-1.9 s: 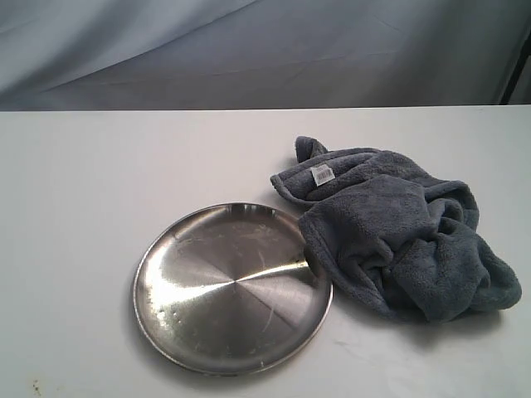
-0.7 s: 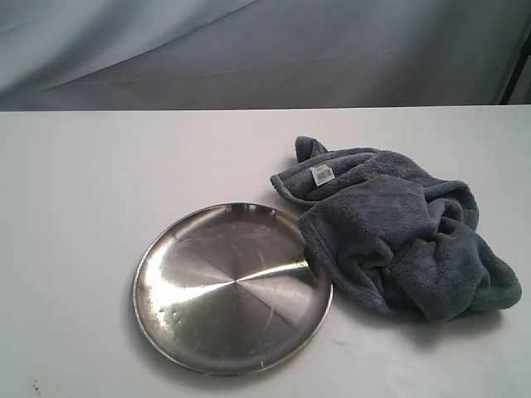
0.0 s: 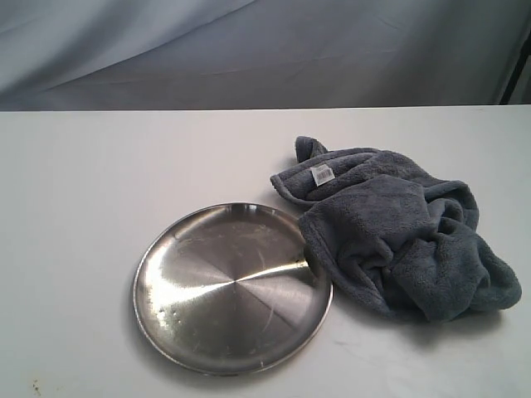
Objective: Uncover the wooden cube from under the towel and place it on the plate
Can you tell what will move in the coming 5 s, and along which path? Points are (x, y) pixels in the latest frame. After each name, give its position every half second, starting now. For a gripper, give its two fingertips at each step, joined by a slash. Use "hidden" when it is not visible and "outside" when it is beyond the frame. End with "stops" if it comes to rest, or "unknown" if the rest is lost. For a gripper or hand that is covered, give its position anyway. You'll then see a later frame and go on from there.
robot's left gripper: outside (47, 182)/(47, 182) (168, 211)/(168, 211) (385, 252)/(385, 252) (456, 247)/(456, 247) (380, 182)/(380, 182) (307, 184)/(307, 184) (367, 276)/(367, 276) (456, 225)/(456, 225) (297, 185)/(297, 185) (340, 240)/(340, 240)

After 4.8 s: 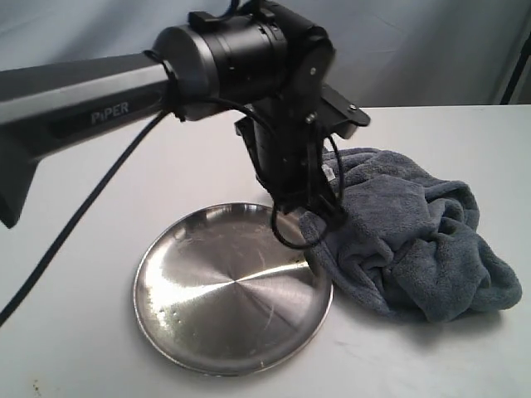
grey towel: (400, 231) (400, 231) (400, 231) (400, 232) (400, 233) (404, 232) (409, 224) (405, 176) (394, 138) (362, 119) (344, 132)
robot's left gripper: (288, 208)/(288, 208) (430, 233)/(440, 245) (455, 214)/(495, 253) (443, 261)/(479, 298) (451, 294)/(456, 300) (469, 270)/(470, 271) (464, 159)/(466, 161) (471, 60)/(473, 62) (427, 19)/(428, 21) outside (332, 21)/(334, 22)

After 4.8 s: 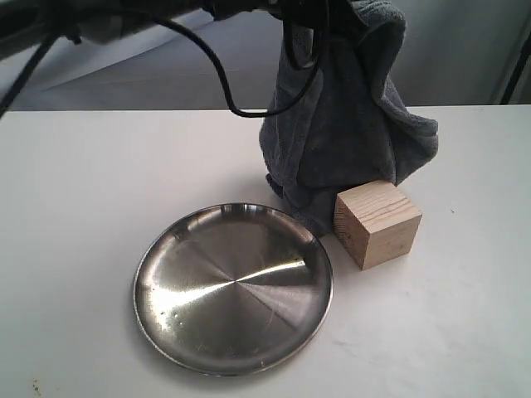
grey towel: (345, 124) (342, 144) (330, 153) (311, 161) (303, 164) (304, 164) (304, 164) (304, 164) (304, 164) (302, 164) (290, 161)
robot's left gripper: outside (326, 52)/(327, 53) (268, 86)/(269, 87) (212, 132)/(213, 133) (201, 139)/(218, 149) (177, 138)/(218, 163) (173, 137)/(217, 162) (268, 121)/(316, 145) (314, 154)/(364, 165) (317, 172)/(344, 180) (295, 170)/(297, 171)

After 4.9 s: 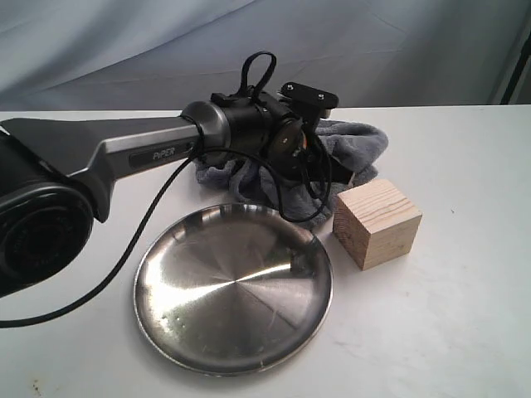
grey towel: (295, 164) (272, 149) (276, 151) (279, 153) (282, 158) stops
robot's left gripper: (310, 171)/(312, 172) (255, 171)/(257, 172) (293, 140)/(295, 141) (298, 155)/(308, 158) (278, 151)/(321, 161) (274, 127)/(318, 139) (297, 124)/(304, 128) (352, 200)/(353, 201) (355, 161)/(411, 220) (374, 153)/(445, 194) (361, 182)/(406, 242)

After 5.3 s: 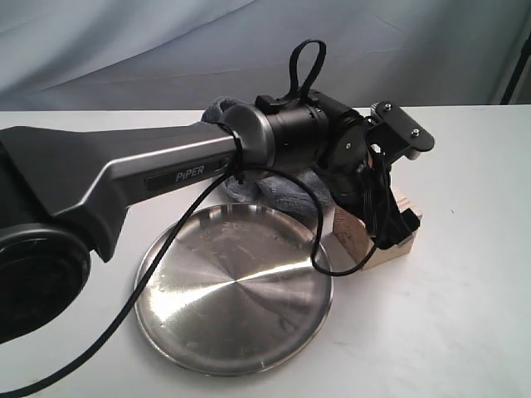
wooden cube: (377, 224) (377, 224) (380, 226) (380, 226) (382, 213) (375, 182) (301, 172) (262, 191) (231, 242) (227, 258) (226, 264)
robot's left gripper: (353, 185)/(401, 240) (360, 205)/(404, 260) (363, 211)/(400, 258) (363, 211)/(400, 258) (367, 195)/(404, 240) (357, 167)/(402, 209) (283, 162)/(329, 194) (245, 179)/(295, 211) (214, 227)/(262, 263) (211, 248)/(257, 284) (214, 251)/(259, 285)

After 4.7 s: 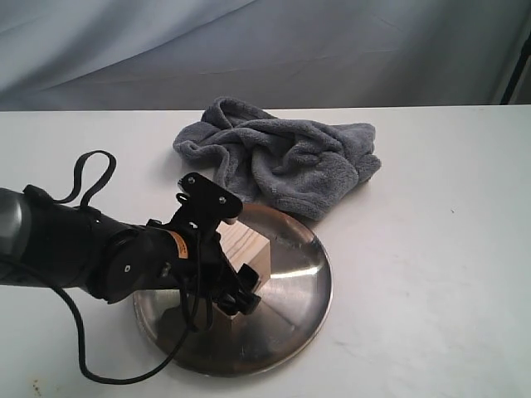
robot's left gripper: (213, 252)/(258, 287) (213, 251)/(259, 285) (211, 248)/(262, 284) (213, 188)/(270, 224) (228, 173)/(246, 185) (148, 147)/(148, 147) (34, 161)/(35, 161) outside/(0, 199) outside outside outside

